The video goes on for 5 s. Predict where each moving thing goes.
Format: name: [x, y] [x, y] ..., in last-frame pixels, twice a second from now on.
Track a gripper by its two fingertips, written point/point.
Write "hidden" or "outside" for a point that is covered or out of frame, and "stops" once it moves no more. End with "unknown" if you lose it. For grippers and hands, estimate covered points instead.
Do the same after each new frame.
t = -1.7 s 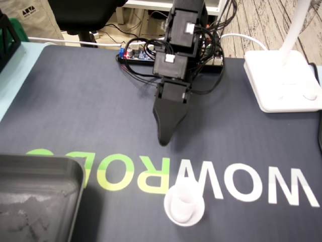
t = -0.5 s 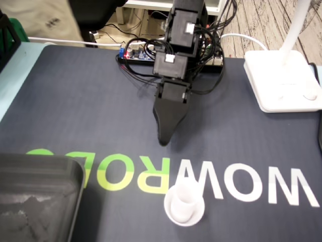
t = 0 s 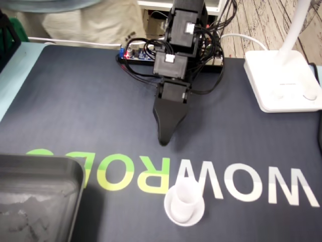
black robot gripper: [163, 144]/[165, 145] [163, 144]/[165, 145] [163, 144]/[165, 145] [163, 145]/[165, 145] [159, 146]/[165, 146] [149, 136]/[187, 132] [145, 135]/[203, 132] [154, 161]/[210, 160] [162, 189]/[219, 189] [162, 207]/[216, 209] [162, 218]/[214, 219]

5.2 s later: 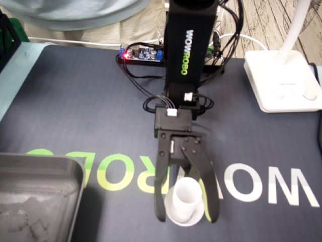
white plastic cylinder: [185, 200] [185, 200] [183, 200] [184, 203] [161, 193] [85, 184] [5, 214] hidden hidden hidden hidden
black robot gripper: [162, 221]/[213, 222] [165, 226]/[205, 229] [169, 228]/[198, 231] [173, 231]/[195, 233] [143, 221]/[168, 225] [72, 208]/[88, 218] outside outside outside outside outside

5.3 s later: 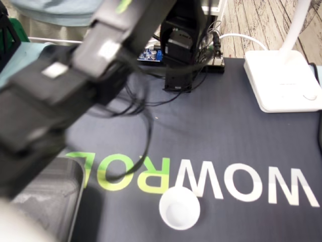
white plastic cylinder: [8, 237] [188, 186] [200, 199] [193, 206] [185, 205] [182, 204] stops
black robot gripper: outside [175, 231]/[213, 235] [182, 237]/[209, 239] [177, 240]/[202, 241] [172, 239]/[216, 240] [162, 202]/[193, 203] [153, 157]/[163, 158] [162, 152]/[169, 153] [171, 149]/[174, 149] stops

